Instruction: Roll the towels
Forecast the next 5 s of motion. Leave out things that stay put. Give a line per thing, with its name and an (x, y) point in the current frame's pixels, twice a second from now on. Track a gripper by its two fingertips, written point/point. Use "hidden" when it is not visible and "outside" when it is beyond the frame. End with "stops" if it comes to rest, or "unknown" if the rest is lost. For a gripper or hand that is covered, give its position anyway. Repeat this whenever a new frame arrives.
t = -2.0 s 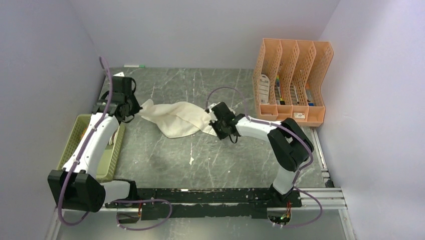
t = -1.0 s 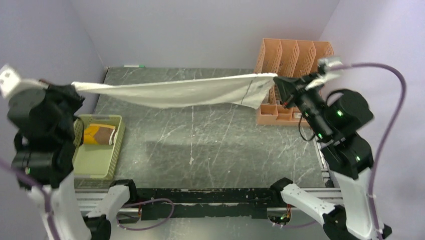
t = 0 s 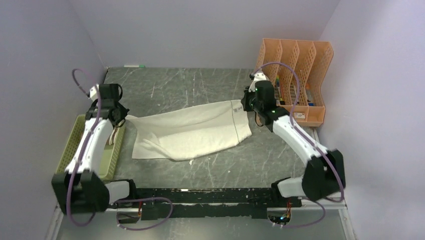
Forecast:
white towel: (191, 131) (187, 97) (189, 97) (185, 125) (189, 120) (191, 115) stops
robot's left gripper: (121, 115)/(121, 115) (116, 81)/(116, 81) (88, 89)/(88, 89) (103, 98)/(103, 98) (131, 95)/(131, 95) (128, 78)/(141, 70) (140, 98)/(150, 91) (145, 99)/(145, 99) (141, 100)/(141, 100) (137, 101)/(137, 101) (134, 102)/(134, 102)
robot's right gripper: (243, 100)/(243, 100) (252, 70)/(253, 70) (272, 76)/(273, 76) (263, 89)/(263, 89) (242, 80)/(242, 80) (234, 67)/(250, 68) (228, 84)/(235, 84) (224, 90)/(225, 90) (231, 94)/(231, 94) (236, 95)/(237, 95) (238, 95)/(243, 95)

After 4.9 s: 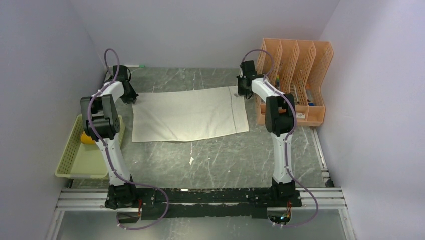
white towel: (190, 115) (190, 115) (190, 115) (190, 115) (190, 115) (190, 115) (190, 115) (190, 115) (190, 115) (189, 114) (188, 107)
robot's left gripper: (134, 103)/(134, 103) (128, 87)/(133, 84) (131, 96)/(137, 93) (136, 94)/(142, 92) (136, 93)/(136, 93) (135, 93)/(135, 93) (134, 92)/(134, 92) (134, 91)/(134, 91) (134, 91)/(134, 91) (133, 90)/(133, 90) (130, 80)/(130, 80)
robot's right gripper: (240, 95)/(241, 95) (240, 78)/(249, 78) (239, 84)/(250, 85) (238, 89)/(248, 90) (238, 90)/(248, 90) (239, 87)/(248, 88) (239, 87)/(246, 87) (235, 86)/(241, 86) (235, 87)/(238, 87) (237, 86)/(238, 86) (241, 73)/(242, 73)

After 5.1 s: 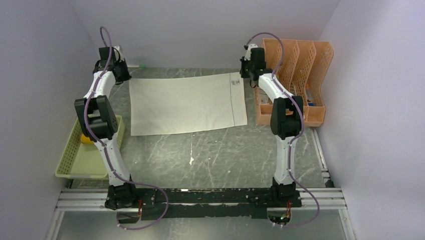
white towel: (188, 104) (188, 98) (188, 102) (188, 108) (188, 112) stops
robot's left gripper: (130, 78)/(130, 78) (131, 71)/(131, 71) (131, 86)/(131, 86) (128, 90)/(128, 90) (129, 103)/(129, 103) (128, 106)/(128, 106) (130, 114)/(130, 114) (119, 109)/(134, 101) (134, 101)/(147, 93) (125, 106)/(137, 100) (130, 112)/(139, 109)
robot's right gripper: (241, 72)/(242, 72) (242, 67)/(243, 67) (243, 79)/(244, 79) (246, 86)/(246, 86) (246, 96)/(246, 96) (246, 108)/(246, 108) (247, 111)/(248, 110) (241, 105)/(254, 105) (216, 101)/(228, 99) (218, 106)/(229, 103) (217, 114)/(228, 112)

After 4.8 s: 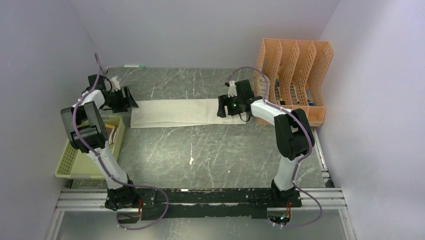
white towel: (188, 113) (188, 113) (188, 113) (186, 112) (177, 110) (169, 107) (175, 106) (187, 108) (195, 109) stops
robot's left gripper: (128, 110)/(138, 106) (133, 112)/(139, 110) (138, 113)/(140, 112) (137, 110)/(137, 110) (125, 103)/(125, 103) (116, 87)/(116, 87) (146, 82)/(146, 82) (183, 85)/(183, 85) (207, 101)/(207, 101) (218, 101)/(218, 101) (212, 107)/(224, 108)
robot's right gripper: (218, 114)/(229, 112) (217, 114)/(227, 111) (217, 114)/(227, 111) (216, 114)/(227, 112) (217, 115)/(227, 112) (216, 114)/(227, 112) (220, 110)/(231, 109) (239, 90)/(252, 90) (249, 93)/(263, 96) stops

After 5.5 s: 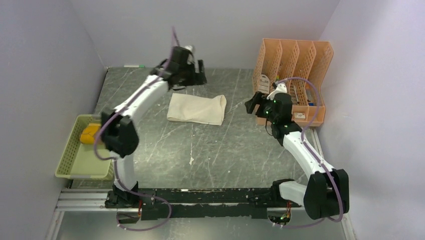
white towel: (197, 109) (197, 109) (197, 110) (196, 114) (195, 121) (194, 138) (193, 139) (193, 140) (193, 140) (193, 141) (194, 137)
robot's left gripper: (192, 83)/(208, 82) (162, 104)/(176, 101) (168, 106)/(180, 104) (173, 114)/(177, 112) (174, 130)/(174, 130) (182, 158)/(183, 157) (176, 151)/(189, 144) (161, 140)/(177, 135) (159, 135)/(177, 133) (159, 133)/(177, 131) (163, 135)/(180, 133)
robot's right gripper: (246, 103)/(260, 105) (219, 105)/(232, 106) (217, 103)/(229, 105) (220, 109)/(223, 110) (216, 108)/(217, 108) (207, 103)/(209, 103) (219, 82)/(232, 82) (204, 106)/(217, 107) (193, 108)/(212, 113) (202, 108)/(218, 118) (203, 120)/(216, 129)

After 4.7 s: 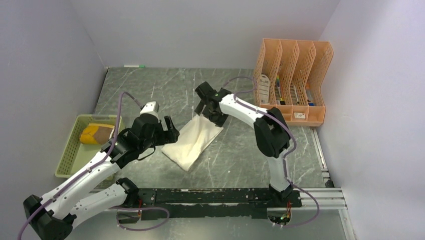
white towel: (193, 141) (196, 134) (199, 126) (201, 121) (201, 120) (201, 119) (201, 119) (201, 119) (201, 119) (204, 117) (207, 123)
robot's left gripper: (161, 134)/(178, 132) (164, 135)/(180, 133) (168, 136)/(184, 135) (177, 139)/(191, 139) (177, 120)/(191, 120) (173, 89)/(187, 91) (174, 90)/(187, 93) (171, 90)/(184, 92) (170, 90)/(183, 92) (167, 87)/(180, 91) (173, 92)/(184, 94)
robot's right gripper: (201, 115)/(217, 125) (199, 117)/(214, 124) (191, 111)/(207, 107) (189, 98)/(204, 93) (226, 66)/(241, 72) (212, 130)/(224, 137) (208, 134)/(215, 144) (204, 135)/(207, 143) (210, 138)/(210, 139) (226, 131)/(227, 131) (228, 142)/(229, 142)

